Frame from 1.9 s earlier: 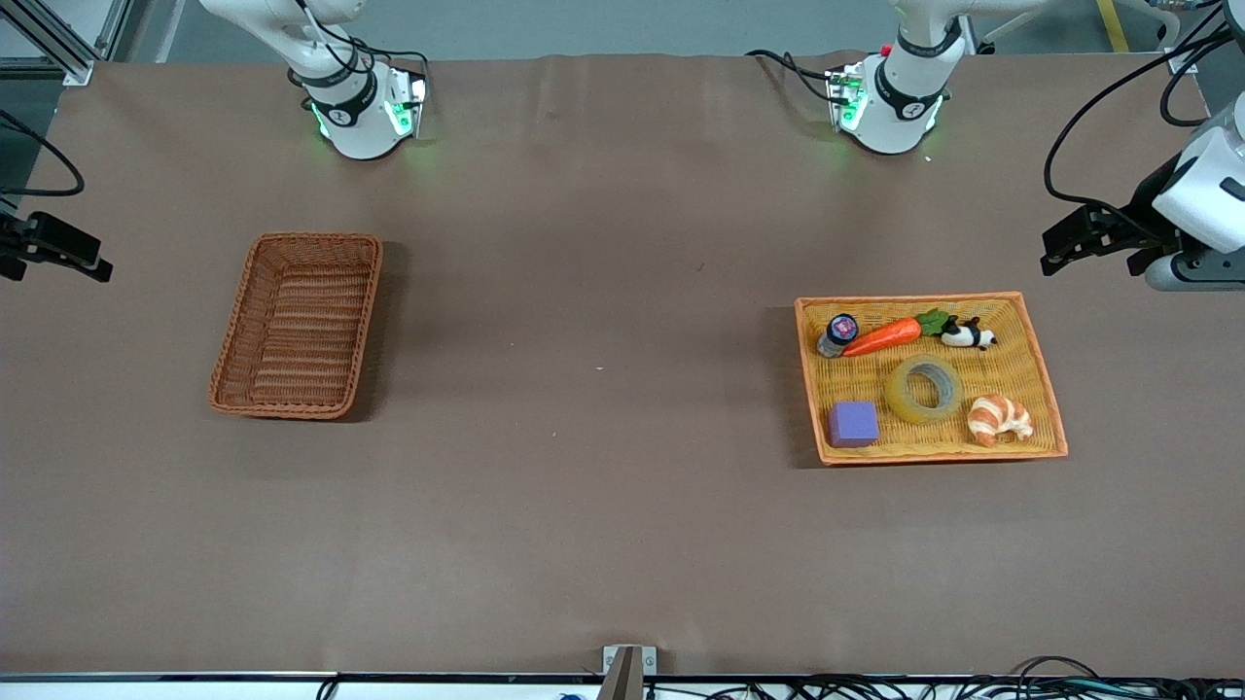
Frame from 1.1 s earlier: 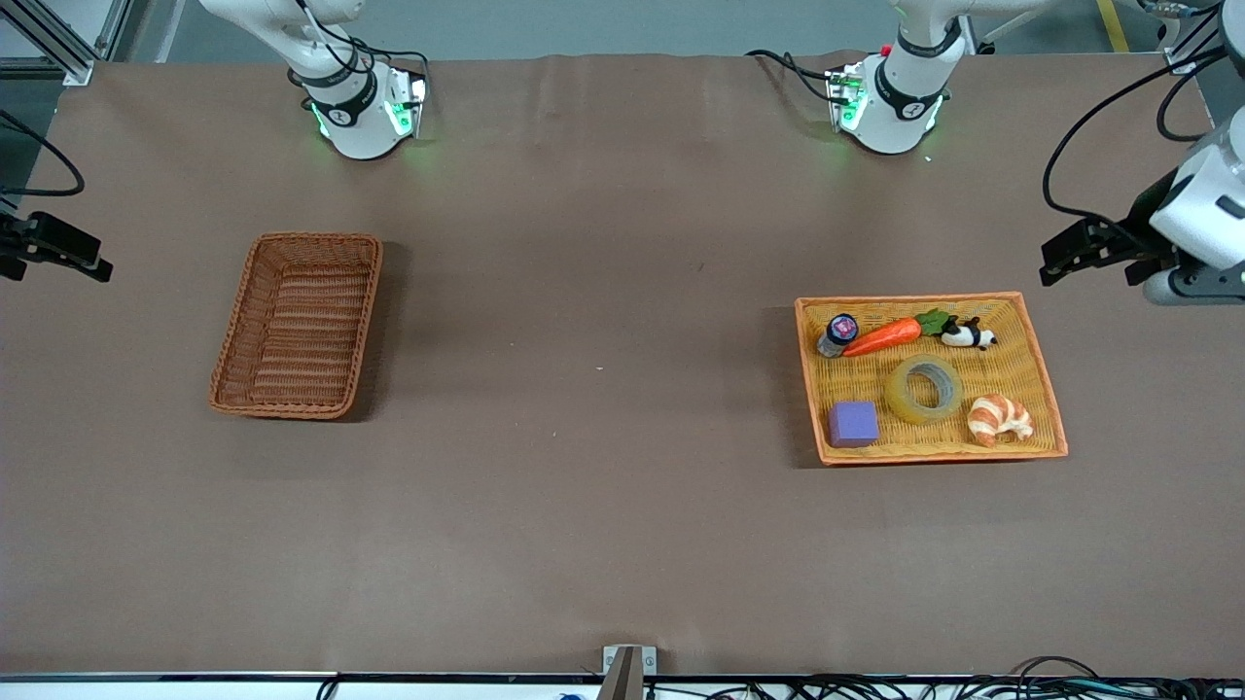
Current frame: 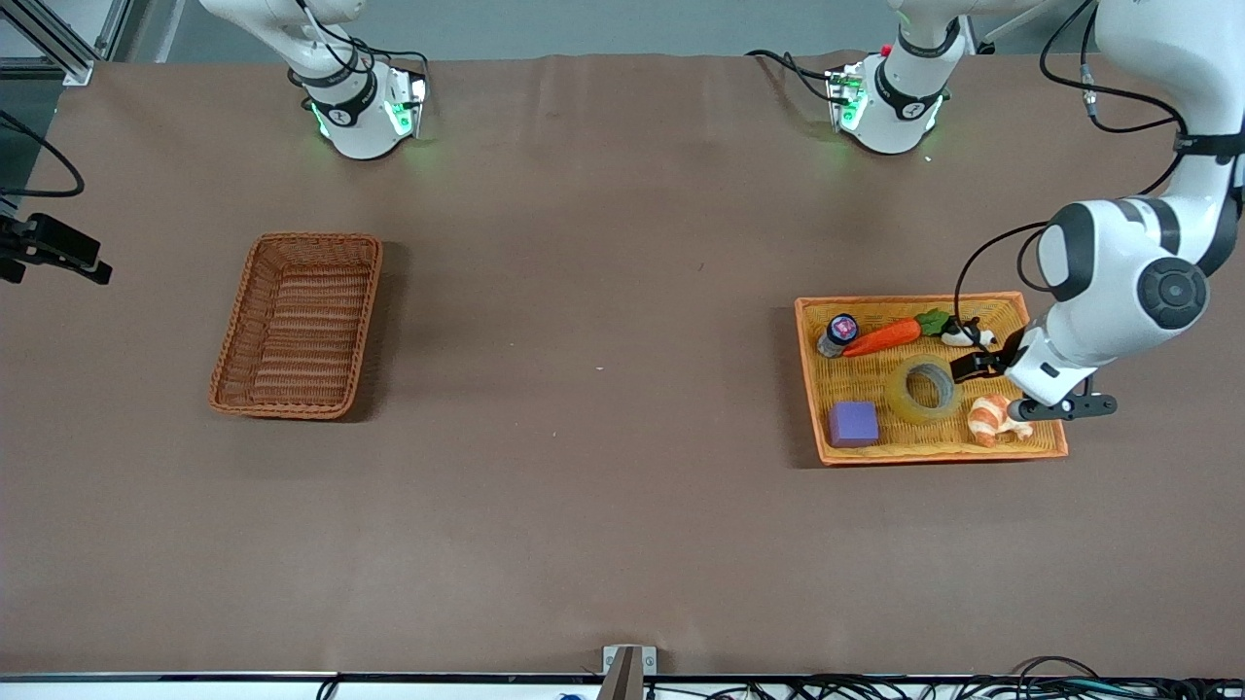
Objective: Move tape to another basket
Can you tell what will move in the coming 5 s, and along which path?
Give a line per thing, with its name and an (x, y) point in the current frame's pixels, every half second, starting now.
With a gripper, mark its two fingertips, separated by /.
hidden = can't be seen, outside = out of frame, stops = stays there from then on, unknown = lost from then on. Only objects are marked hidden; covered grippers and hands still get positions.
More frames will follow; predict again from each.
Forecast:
yellow tape roll: (924, 391) (924, 391) (925, 390) (930, 387) (896, 368) (735, 325) (595, 304) (543, 324) (542, 337) stops
robot's left gripper: (958, 378)/(1013, 374) (935, 379)/(984, 375) (937, 388)/(960, 386) (953, 388)/(965, 387) (930, 376)/(944, 376) (761, 333)/(775, 334) (614, 303)/(627, 303) (559, 322)/(571, 323) (547, 341)/(573, 342) (594, 364)/(656, 358) (714, 358)/(785, 355)
robot's right gripper: (24, 275)/(105, 277) (25, 276)/(106, 277) (25, 276)/(106, 277) (25, 276)/(106, 277) (25, 276)/(106, 277) (25, 276)/(106, 277) (25, 277)/(106, 278) (24, 278)/(105, 279) (27, 282)/(108, 283) (152, 332)/(229, 321) (366, 366)/(430, 349)

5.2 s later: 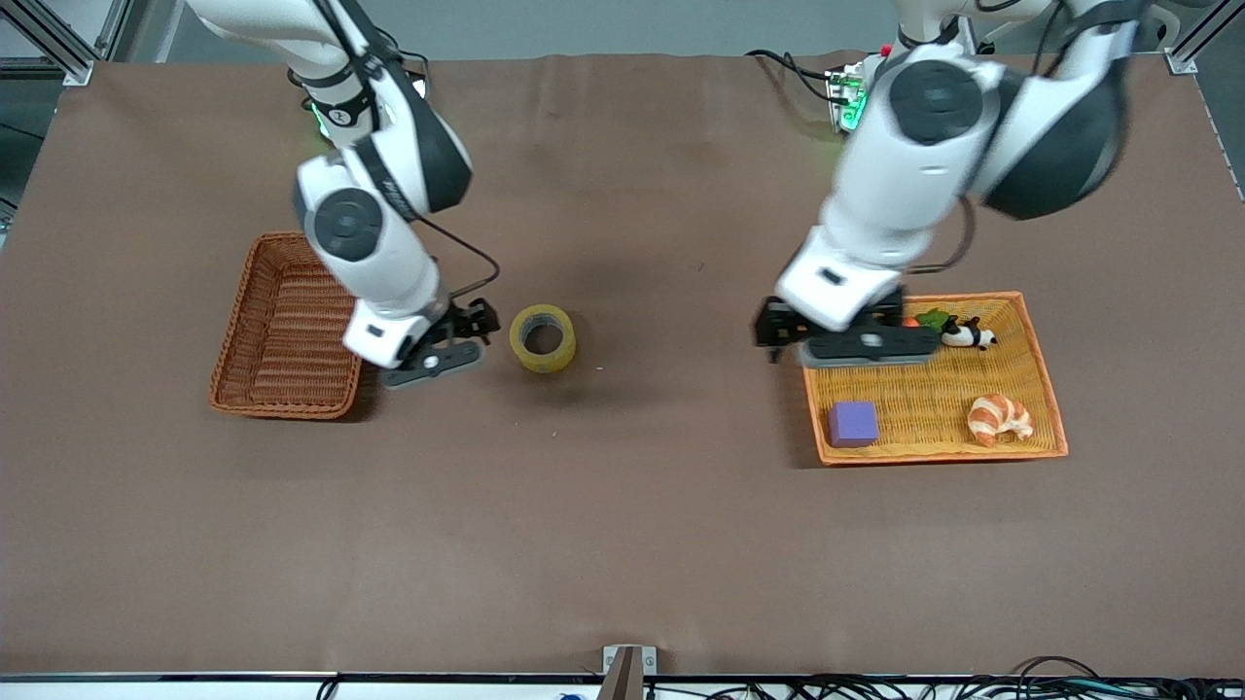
yellow tape roll: (543, 338) (543, 338) (544, 338) (545, 338) (545, 338) (504, 334) (338, 331) (284, 323) (296, 323) stops
robot's left gripper: (771, 357)/(844, 354) (898, 340)/(975, 334) (953, 304)/(1032, 301) (966, 272)/(1045, 274) (970, 274)/(1049, 275) (980, 278)/(1060, 279) (988, 282)/(1069, 282) (993, 282)/(1074, 284) stops
robot's right gripper: (424, 358)/(482, 340) (466, 362)/(515, 346) (503, 346)/(551, 332) (500, 347)/(548, 333) (517, 344)/(537, 339) (474, 339)/(487, 338) (295, 337)/(309, 335) (251, 328)/(264, 326) (268, 325)/(280, 323) (262, 336)/(301, 330) (141, 357)/(203, 352)

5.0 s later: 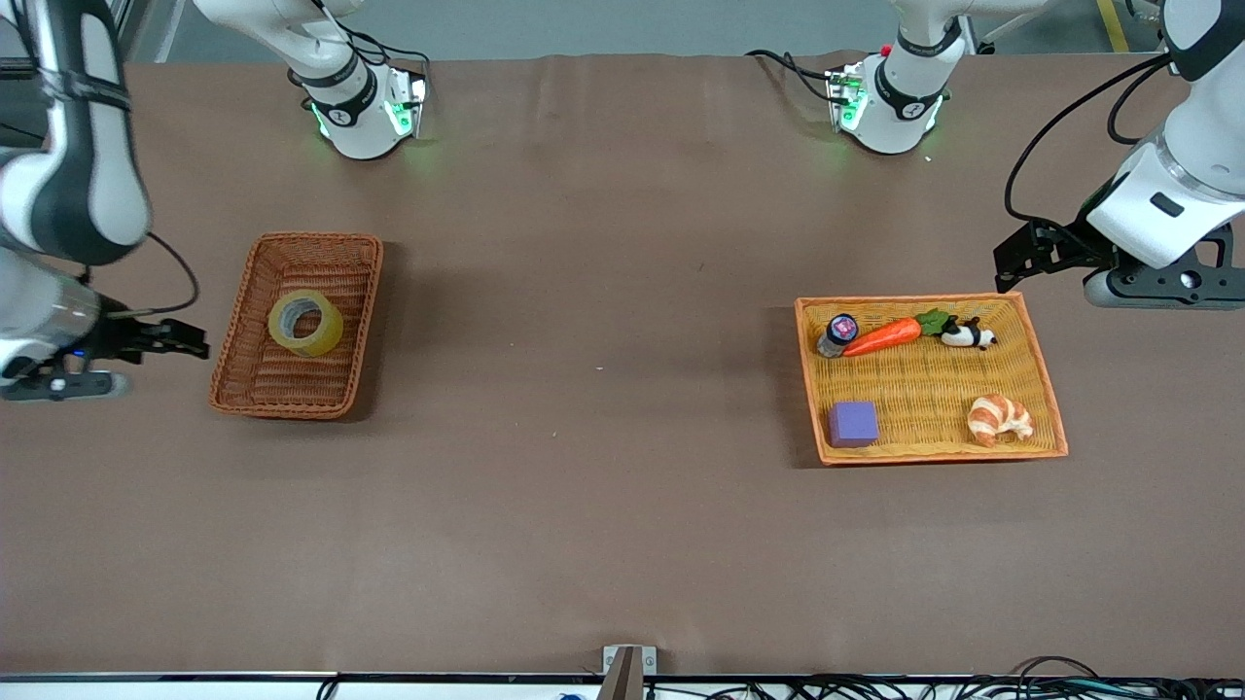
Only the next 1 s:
robot's right gripper: (145, 357)/(207, 352) (23, 341)/(100, 338) (6, 242)/(85, 250)

